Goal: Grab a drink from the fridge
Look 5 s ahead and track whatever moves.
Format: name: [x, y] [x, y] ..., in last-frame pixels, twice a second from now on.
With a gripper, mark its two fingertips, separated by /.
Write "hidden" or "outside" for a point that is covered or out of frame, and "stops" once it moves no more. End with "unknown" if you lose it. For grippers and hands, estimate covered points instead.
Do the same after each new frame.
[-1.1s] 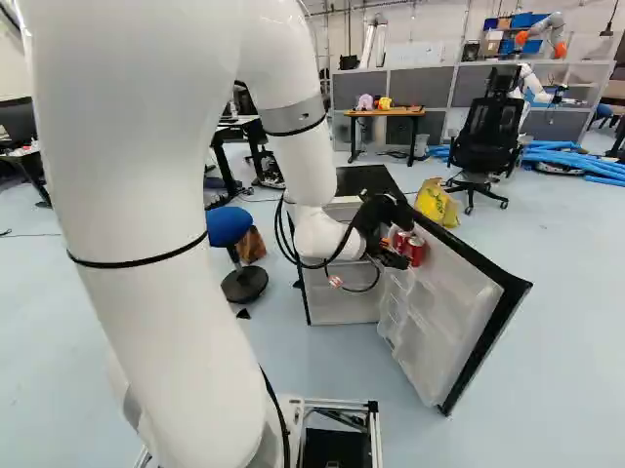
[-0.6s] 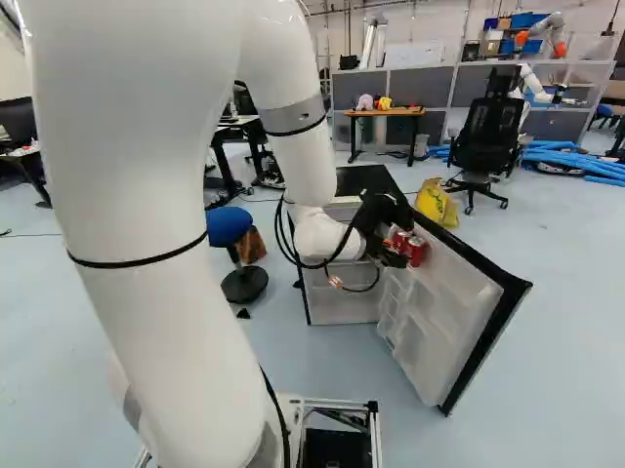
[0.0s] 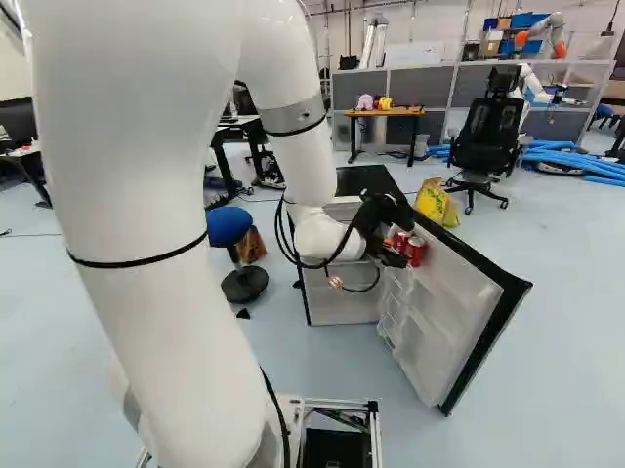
black robot gripper: [405, 264]/[395, 243] [412, 263]/[402, 241] [415, 261]/[405, 240] [416, 260]/[407, 239] [417, 262]/[408, 241] [418, 263]/[409, 242] [419, 263]/[412, 241] stops

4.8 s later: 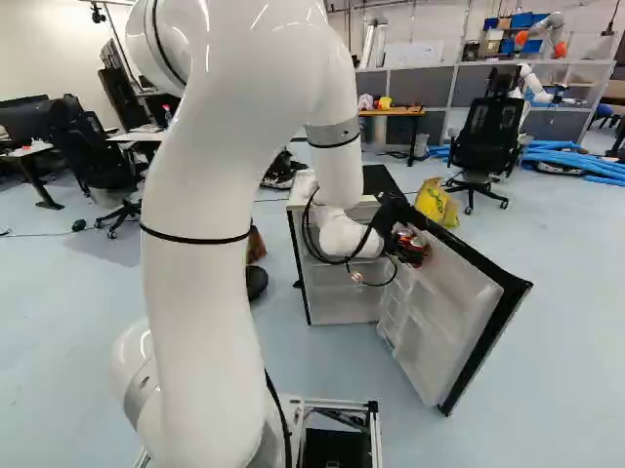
red soda can: [415, 252] [415, 252] [416, 252] [417, 252] [417, 252] [417, 251] [415, 248] [411, 245] [406, 243] [394, 242] [379, 241]
black robot gripper: [422, 260]/[415, 240] [423, 258]/[417, 239] [424, 254]/[419, 241] [423, 253]/[419, 242] [423, 252]/[419, 242] [422, 251]/[418, 242] [420, 248]/[416, 239] [417, 245]/[413, 236] [412, 243]/[408, 234] [399, 245]/[396, 235] [385, 244]/[382, 234]

